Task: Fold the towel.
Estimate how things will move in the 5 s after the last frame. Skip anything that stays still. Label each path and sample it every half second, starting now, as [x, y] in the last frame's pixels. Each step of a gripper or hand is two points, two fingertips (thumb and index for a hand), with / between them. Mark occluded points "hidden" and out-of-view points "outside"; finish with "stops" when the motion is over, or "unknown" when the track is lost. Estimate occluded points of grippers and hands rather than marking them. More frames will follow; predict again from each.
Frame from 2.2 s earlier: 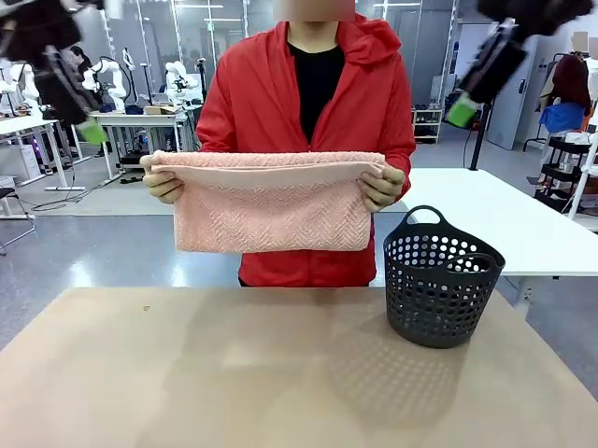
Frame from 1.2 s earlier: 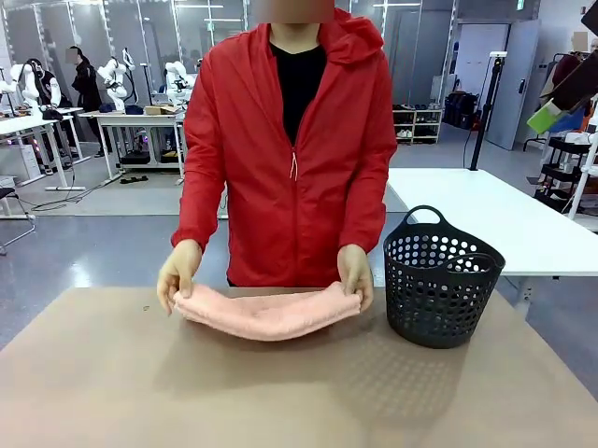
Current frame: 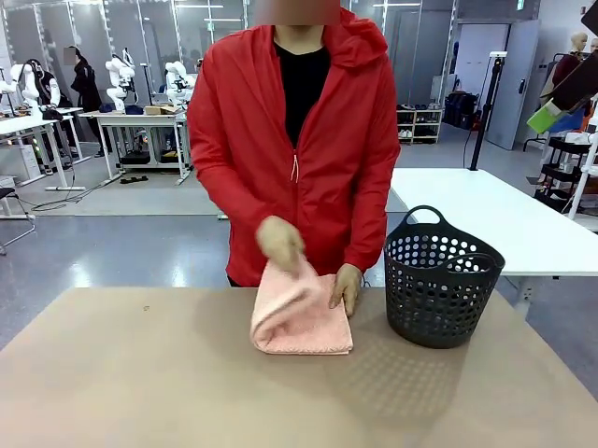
pink towel: [301, 312] [307, 315] [295, 343] [288, 371] [287, 376] stops
black perforated basket: [441, 283] [441, 283] [441, 283] [441, 283] [441, 283] [441, 283] [435, 275] [421, 231] [464, 177] [457, 174] [471, 179]
hand on the left: [303, 258]/[294, 273] [332, 282]/[333, 304] [245, 263]/[242, 271] [211, 274]/[203, 280] [206, 286]/[197, 295] [211, 288]/[203, 298] [238, 288]/[231, 298] [291, 284]/[281, 294] [358, 274]/[341, 278] [373, 270]/[357, 273] [378, 269]/[361, 273]
hand on the right: [331, 306]/[346, 313] [328, 281]/[342, 301] [318, 316]/[337, 328] [327, 329]/[339, 348] [340, 299]/[342, 316] [363, 254]/[360, 261] [416, 208]/[420, 219] [421, 184]/[413, 193] [434, 155]/[427, 164] [432, 148]/[426, 160] [449, 151]/[440, 163]
robot's left gripper: outside outside outside outside outside [71, 236]/[41, 229] [128, 308]/[102, 310] [191, 353]/[165, 362] [226, 359]/[202, 373] [253, 362]/[232, 379] [261, 374]/[256, 379]

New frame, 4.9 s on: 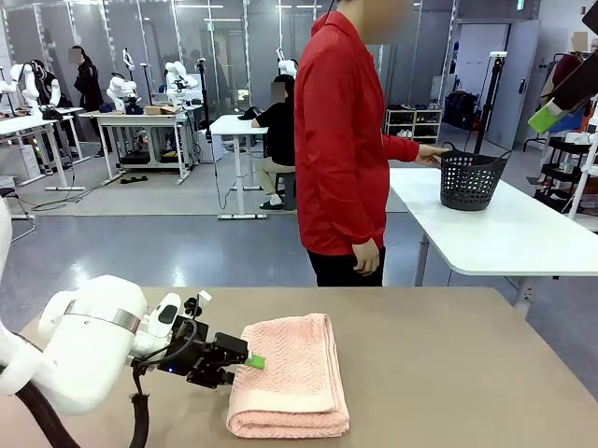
pink towel: [288, 376] [292, 376] [293, 377] [249, 380] [166, 373] [119, 366] [89, 361] [88, 364] stops
hand on the left: [377, 268]/[359, 273] [384, 273]/[367, 276] [397, 279]/[383, 285] [393, 279]/[378, 284] [392, 259]/[377, 264] [391, 254]/[377, 260] [392, 256]/[377, 261] [397, 258]/[382, 264] stops
robot's left gripper: [261, 369]/[248, 381] [264, 373]/[255, 381] [259, 379]/[256, 381] [235, 378]/[232, 380] [139, 362]/[136, 364] [76, 350]/[74, 351] [58, 345]/[55, 348] [51, 335]/[38, 349] [35, 324]/[22, 333] stops

